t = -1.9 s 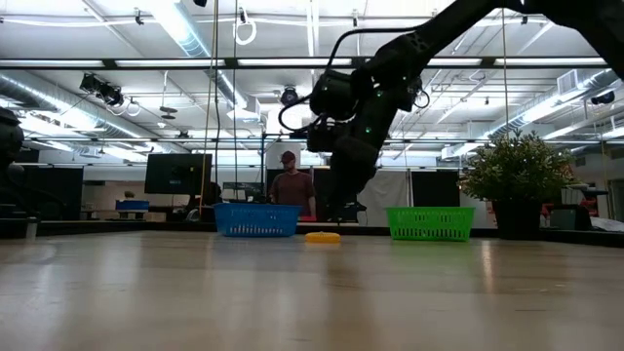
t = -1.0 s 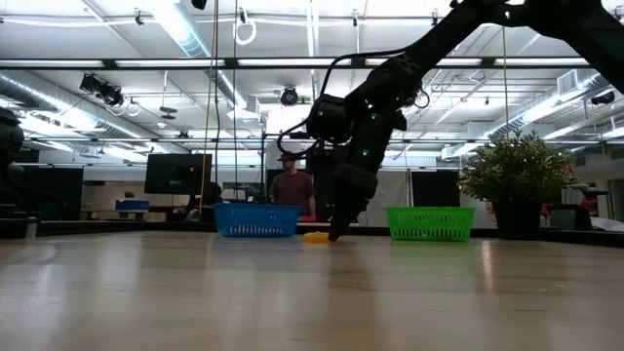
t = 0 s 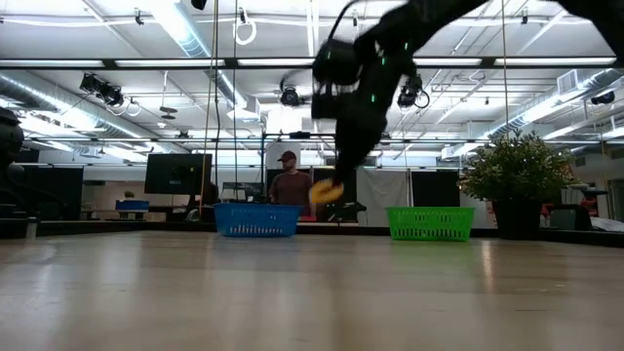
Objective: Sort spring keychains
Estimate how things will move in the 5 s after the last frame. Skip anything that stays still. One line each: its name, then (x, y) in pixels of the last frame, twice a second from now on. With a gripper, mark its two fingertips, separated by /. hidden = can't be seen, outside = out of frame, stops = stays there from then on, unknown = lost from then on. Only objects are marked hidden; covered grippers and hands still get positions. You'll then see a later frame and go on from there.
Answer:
yellow spring keychain ring: (326, 191) (336, 69) hidden hidden hidden hidden hidden hidden hidden hidden (256, 13)
robot's left gripper: outside outside outside outside outside outside outside outside outside outside (258, 4)/(260, 3)
robot's right gripper: (337, 189)/(337, 189) (343, 47)/(343, 47) outside outside outside outside outside outside outside outside outside

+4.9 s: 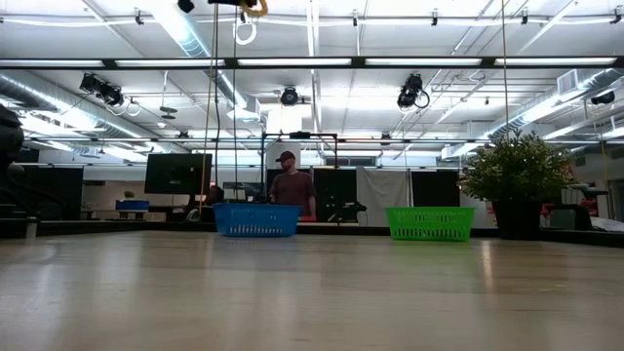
yellow spring keychain ring: (254, 4) (263, 51) (265, 101) (260, 150) (260, 174) hidden hidden hidden hidden hidden hidden
robot's left gripper: (252, 1)/outside (267, 34)/(269, 33) (272, 88)/(274, 87) (263, 154)/(264, 154) (264, 189)/(265, 189) (260, 219)/(261, 219) (262, 219)/(265, 220) (262, 200)/(269, 202) (253, 107)/(259, 107) (267, 58)/(268, 58) outside

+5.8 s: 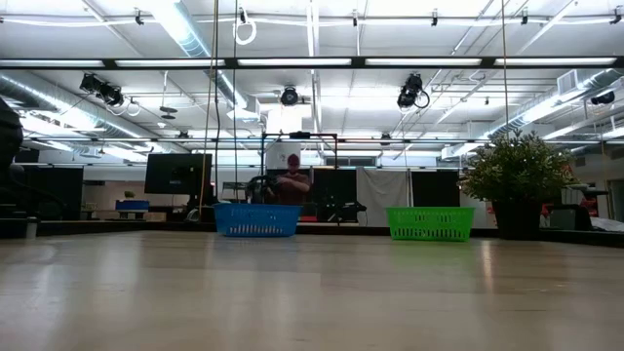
robot's left gripper: outside outside outside outside (161, 18)/(161, 18) (167, 88)/(167, 88) (166, 95)/(165, 94) (167, 92)/(166, 90) stops

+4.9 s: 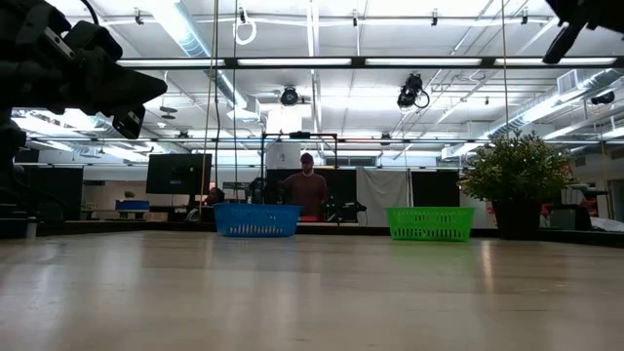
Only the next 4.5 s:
robot's right gripper: outside (516, 11)/(516, 11) (497, 72)/(497, 72) (517, 82)/(517, 82) stops

